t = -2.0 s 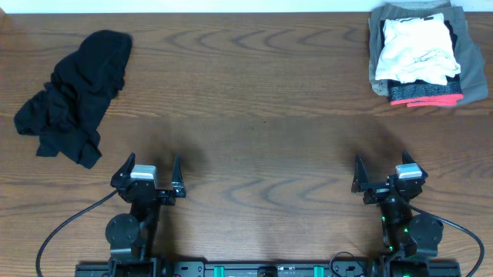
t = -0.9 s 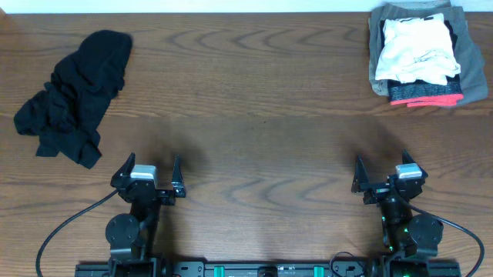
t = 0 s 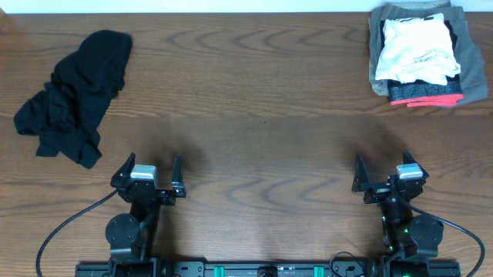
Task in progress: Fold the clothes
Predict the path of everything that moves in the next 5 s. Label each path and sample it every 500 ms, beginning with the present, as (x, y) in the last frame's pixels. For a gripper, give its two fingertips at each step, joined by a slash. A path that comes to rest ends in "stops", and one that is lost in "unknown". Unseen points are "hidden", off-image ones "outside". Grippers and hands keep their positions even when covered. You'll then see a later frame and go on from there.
robot's left gripper: (136, 154)/(178, 157) (139, 155)/(179, 158) (141, 153)/(180, 154) (135, 124)/(175, 123) (143, 116)/(181, 113) (123, 106)/(159, 98) (86, 100)/(115, 86) (48, 104)/(79, 86) (61, 119)/(75, 109) (69, 112)/(69, 112) (32, 50)/(32, 49)
robot's right gripper: (360, 155)/(403, 150) (364, 153)/(409, 149) (368, 134)/(414, 130) (354, 83)/(395, 70) (327, 73)/(361, 60) (320, 68)/(352, 56) (311, 74)/(342, 64) (308, 71)/(338, 62) (299, 70)/(324, 65) stops

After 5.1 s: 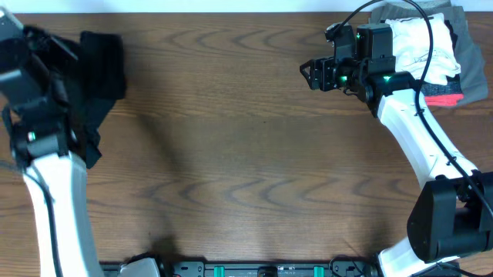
black shirt: (79, 86) (113, 84) (171, 63) (205, 78) (195, 86) (174, 93) (178, 100) (191, 99) (187, 99) (187, 99) (205, 88)
robot's left gripper: (30, 31)/(31, 30) outside outside outside outside outside outside outside outside outside outside
robot's right gripper: (301, 68)/(324, 63) (310, 66)/(333, 62) (319, 69)/(344, 66) (316, 70)/(341, 67) (268, 84)/(290, 76) (218, 96)/(236, 85) (212, 103)/(231, 92) (224, 114)/(240, 106) (222, 127)/(240, 119) (223, 120)/(236, 113) (274, 93)/(274, 93)

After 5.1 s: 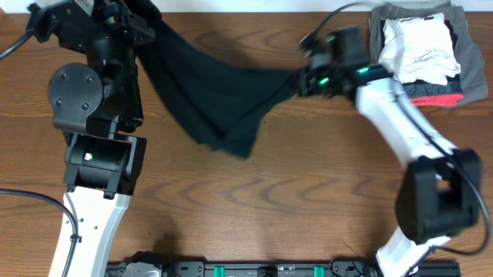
black shirt: (210, 85) (225, 72) (227, 73) (229, 84) (238, 105) (250, 132) (252, 141) (252, 141) (253, 137) (257, 128) (257, 102)
robot's left gripper: outside outside (56, 2)/(57, 1) (70, 22)/(71, 22) (107, 60)/(108, 60) (146, 112)/(147, 112) (152, 109)/(153, 109) (154, 106)/(155, 106) (154, 105)/(155, 105) (154, 99)/(155, 99) (132, 41)/(133, 40)
robot's right gripper: (290, 78)/(290, 78) (331, 36)/(331, 36) (357, 37)/(357, 37) (354, 42)/(354, 42) (344, 67)/(344, 67) (334, 129)/(337, 129) (327, 151)/(339, 151) (340, 139)/(349, 140) (334, 137)/(342, 139) (334, 127)/(334, 127) (366, 48)/(366, 48)

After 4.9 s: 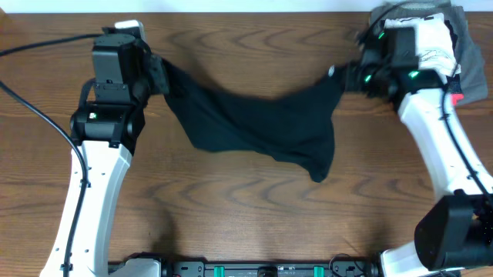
black shirt: (260, 122) (240, 65) (229, 76) (235, 103) (243, 101) (248, 100) stops
robot's left gripper: (145, 57)/(146, 57) (71, 1)/(72, 1) (2, 28)/(4, 27) (32, 40)/(33, 40) (96, 17)/(97, 17) (130, 16)/(131, 16) (120, 26)/(155, 18) (132, 82)/(163, 75) (162, 144)/(162, 143) (161, 175)/(175, 170) (164, 181)/(179, 175)
robot's right gripper: (346, 70)/(346, 70) outside outside outside (406, 4)/(406, 4) (345, 10)/(346, 10) (324, 8)/(354, 8) (334, 47)/(338, 48) (309, 99)/(309, 99) (317, 134)/(323, 134) (322, 153)/(332, 152)

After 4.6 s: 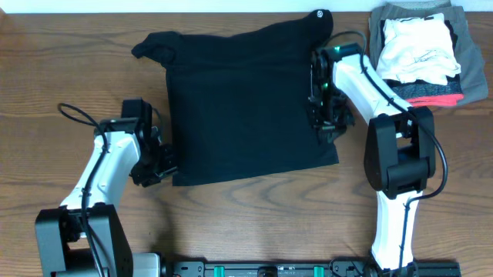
black shirt: (246, 100) (250, 101) (254, 102) (255, 102) (255, 102) (255, 102) (253, 103) (250, 103) (250, 104) (247, 66) (247, 54)
robot's left gripper: (162, 179)/(177, 173) (164, 178)/(179, 172) (165, 181)/(180, 175) (175, 180)/(190, 173) (183, 176)/(197, 170) (206, 181)/(214, 179) (199, 180)/(200, 180) (190, 177)/(190, 177) (189, 176)/(189, 176) (167, 112)/(167, 111) (108, 45)/(110, 45)
robot's right gripper: (321, 143)/(329, 142) (324, 152)/(333, 151) (341, 142)/(355, 142) (342, 117)/(366, 117) (350, 117)/(375, 118) (349, 115)/(375, 116) (348, 130)/(372, 131) (330, 141)/(349, 142) (329, 161)/(329, 161) (338, 93)/(338, 93) (381, 6)/(381, 6)

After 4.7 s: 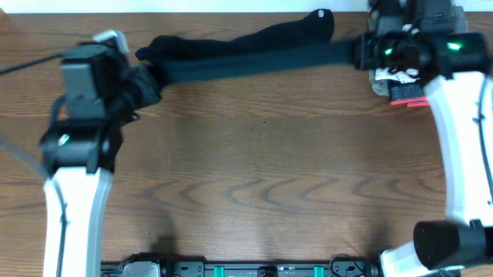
black shirt: (246, 51) (247, 56) (248, 61) (248, 64) (247, 59) (246, 54) (245, 67) (244, 79) (243, 92) (244, 97) (246, 102)
robot's left gripper: (144, 69)/(145, 69) (71, 36)/(72, 35) (37, 12)/(39, 12) outside outside (128, 74)/(129, 74) (134, 119)/(135, 119) (145, 154)/(146, 154) (152, 170)/(153, 170) (138, 175)/(155, 169) (153, 151)/(169, 145)
robot's right gripper: (357, 44)/(357, 44) outside outside outside outside (348, 32)/(348, 32) (351, 73)/(351, 73) (344, 103)/(344, 103) (344, 130)/(344, 130) (344, 131)/(359, 132) (318, 113)/(333, 112)

